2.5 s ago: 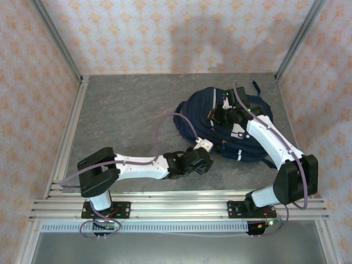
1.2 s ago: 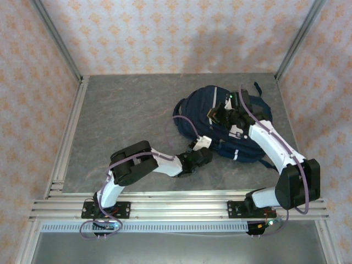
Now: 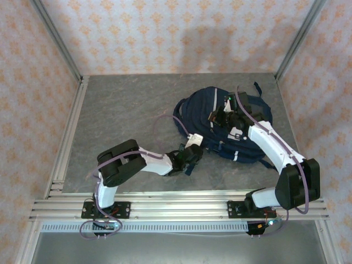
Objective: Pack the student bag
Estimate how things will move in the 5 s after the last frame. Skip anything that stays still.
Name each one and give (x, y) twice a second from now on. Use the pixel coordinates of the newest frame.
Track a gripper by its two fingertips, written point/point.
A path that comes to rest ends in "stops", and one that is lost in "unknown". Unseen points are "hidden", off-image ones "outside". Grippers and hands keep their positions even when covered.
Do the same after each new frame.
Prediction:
robot's left gripper: (196, 145)/(196, 145) (198, 150)/(203, 153) (205, 155)/(211, 161) (205, 146)/(211, 151) (210, 148)/(210, 148) (201, 147)/(201, 147) (194, 146)/(194, 146) (198, 151)/(198, 151) (201, 161)/(201, 161) (200, 160)/(200, 160) (194, 153)/(194, 153)
robot's right gripper: (211, 118)/(211, 118) (211, 120)/(211, 120) (212, 117)/(212, 117) (211, 118)/(211, 118) (211, 118)/(211, 118) (211, 120)/(211, 120) (210, 119)/(215, 121) (224, 130)/(231, 135) (229, 158)/(234, 167) (233, 155)/(233, 155) (239, 146)/(239, 146)

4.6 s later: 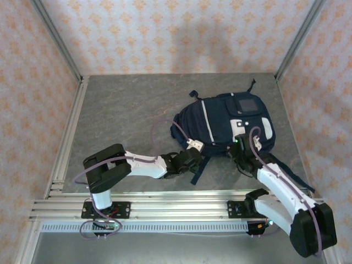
navy blue backpack: (224, 125) (224, 123) (224, 122) (223, 121) (222, 121) (221, 120) (221, 120) (222, 117) (224, 110) stops
robot's left gripper: (198, 157)/(198, 157) (193, 152)/(193, 152) (194, 153)/(194, 153) (194, 154)/(194, 154) (192, 153)/(192, 153) (188, 149)/(188, 149) (183, 147)/(183, 147) (188, 148)/(188, 148) (206, 145)/(206, 145) (209, 151)/(209, 151) (205, 150)/(205, 150)
robot's right gripper: (235, 152)/(235, 152) (238, 142)/(242, 146) (224, 147)/(228, 158) (210, 141)/(214, 151) (209, 145)/(209, 145) (209, 145)/(209, 145) (209, 147)/(209, 147) (213, 143)/(213, 143) (215, 129)/(225, 134) (219, 135)/(225, 145) (218, 139)/(218, 139)

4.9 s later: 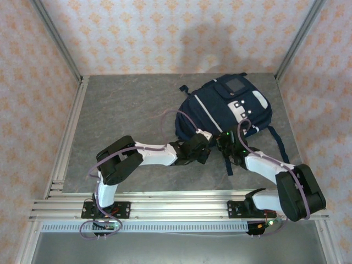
navy blue backpack: (224, 110) (225, 112) (226, 114) (228, 116) (229, 117) (229, 117) (230, 117) (230, 117) (231, 117) (231, 118) (227, 117)
robot's left gripper: (207, 151)/(207, 151) (200, 145)/(200, 145) (192, 144)/(192, 144) (192, 145)/(192, 145) (198, 149)/(198, 149) (198, 149)/(198, 149) (196, 147)/(196, 147) (192, 143)/(192, 143) (190, 140)/(190, 140) stops
robot's right gripper: (217, 139)/(217, 139) (220, 140)/(220, 140) (223, 144)/(223, 144) (234, 144)/(235, 145) (224, 142)/(227, 149) (211, 143)/(214, 151) (211, 147)/(211, 148) (212, 148)/(212, 148) (220, 151)/(221, 152) (218, 116)/(227, 122) (215, 99)/(225, 102)

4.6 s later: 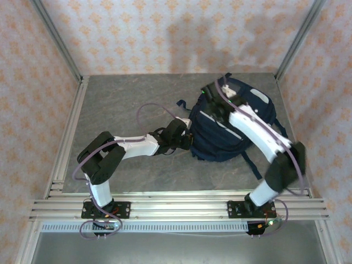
navy blue backpack: (231, 118) (225, 116) (214, 114) (190, 113) stops
robot's left gripper: (190, 139)/(190, 139) (193, 139)/(193, 139) (198, 142)/(198, 142) (198, 152)/(198, 152) (192, 155)/(192, 155) (191, 156)/(191, 156) (190, 156)/(190, 156) (190, 156)/(190, 156) (187, 152)/(187, 152) (185, 151)/(185, 151) (174, 147)/(174, 147)
robot's right gripper: (212, 108)/(222, 114) (219, 97)/(228, 100) (191, 97)/(197, 97) (175, 110)/(184, 112) (205, 137)/(212, 144) (207, 138)/(211, 147) (207, 144)/(210, 153) (204, 146)/(204, 146) (208, 145)/(208, 145) (208, 145)/(208, 145) (212, 145)/(212, 145)

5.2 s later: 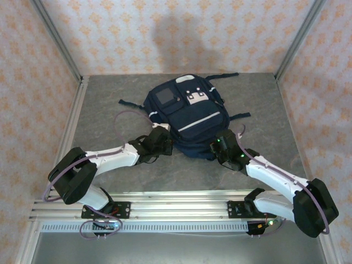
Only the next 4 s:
navy blue backpack: (188, 114) (187, 115) (183, 119) (180, 124) stops
robot's left gripper: (170, 144)/(170, 144) (159, 136)/(159, 136) (137, 126)/(156, 122) (121, 121)/(143, 120) (96, 126)/(117, 121) (102, 130)/(121, 127) (106, 123)/(125, 122) stops
robot's right gripper: (212, 145)/(212, 145) (208, 148)/(208, 148) (191, 156)/(192, 156) (178, 154)/(197, 155) (201, 126)/(224, 118) (243, 126)/(263, 131) (239, 115)/(258, 120) (237, 118)/(256, 122) (237, 118)/(256, 122)

